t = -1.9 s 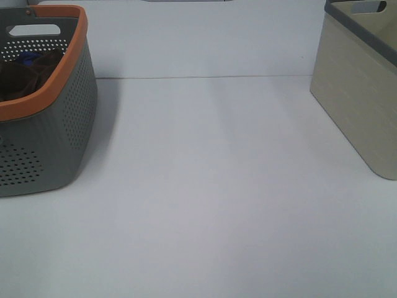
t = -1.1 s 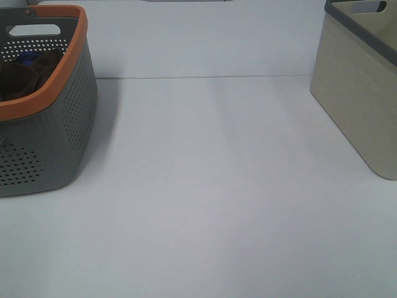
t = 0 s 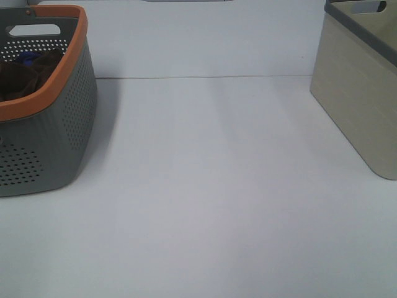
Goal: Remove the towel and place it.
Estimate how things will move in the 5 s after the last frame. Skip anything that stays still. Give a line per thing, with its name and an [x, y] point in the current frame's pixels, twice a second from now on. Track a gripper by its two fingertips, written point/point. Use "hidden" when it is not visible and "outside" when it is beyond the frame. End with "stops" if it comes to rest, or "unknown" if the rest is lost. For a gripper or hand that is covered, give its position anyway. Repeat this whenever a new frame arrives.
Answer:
left gripper: outside outside outside outside outside outside outside outside [14, 85]/[1, 73] [24, 90]/[4, 79] [22, 92]/[9, 85]

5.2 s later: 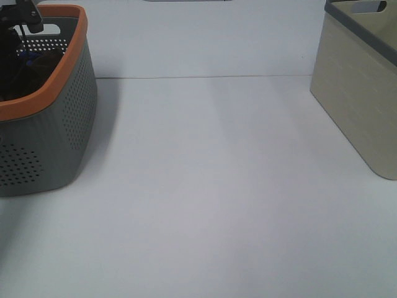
brown towel: [26, 78] [26, 78] [23, 74] [21, 64] [20, 55] [37, 51] [94, 51] [176, 60] [240, 78] [218, 79] [219, 86]
left gripper: [20, 93]/[11, 89] [17, 91]/[13, 89] [11, 58]/[8, 56] outside outside outside outside outside outside outside outside
right gripper: outside outside outside outside outside outside outside [376, 53]/[396, 37] outside [284, 11]/[302, 0] [242, 40]/[258, 22]

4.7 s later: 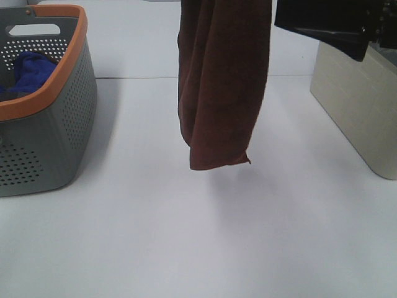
brown towel: [224, 74] [212, 96] [180, 113] [190, 95] [199, 75] [197, 81] [194, 91] [190, 91] [195, 64] [197, 41] [197, 73]
left gripper: outside outside outside outside outside outside outside outside outside [156, 12]/[153, 9] [156, 62]/[152, 59]
right gripper: [276, 14]/[292, 0] [213, 65]/[229, 45] [164, 145]/[167, 140] [182, 145]/[185, 141] [198, 145]/[201, 141] [213, 139]/[216, 135] [238, 124]/[241, 119] [272, 83]/[275, 78] [257, 45]/[259, 41] [252, 21]/[255, 19] [258, 69]/[262, 68]

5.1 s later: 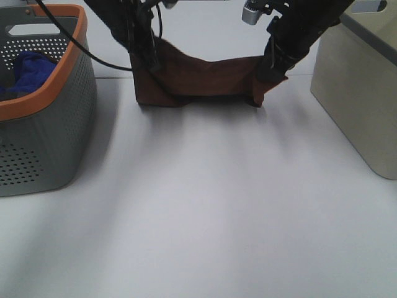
brown towel: [197, 78] [208, 114] [210, 124] [209, 136] [207, 143] stops
left gripper: [156, 70]/[152, 67] [141, 125]/[137, 122] [139, 148]/[136, 145] [145, 162]/[135, 152] [150, 164]/[134, 148] [154, 162]/[136, 145] outside outside outside outside outside
right gripper: [259, 78]/[264, 76] [278, 119]/[283, 117] [286, 150]/[291, 147] [283, 165]/[301, 156] [278, 166]/[308, 154] [278, 163]/[309, 151] outside outside outside outside outside

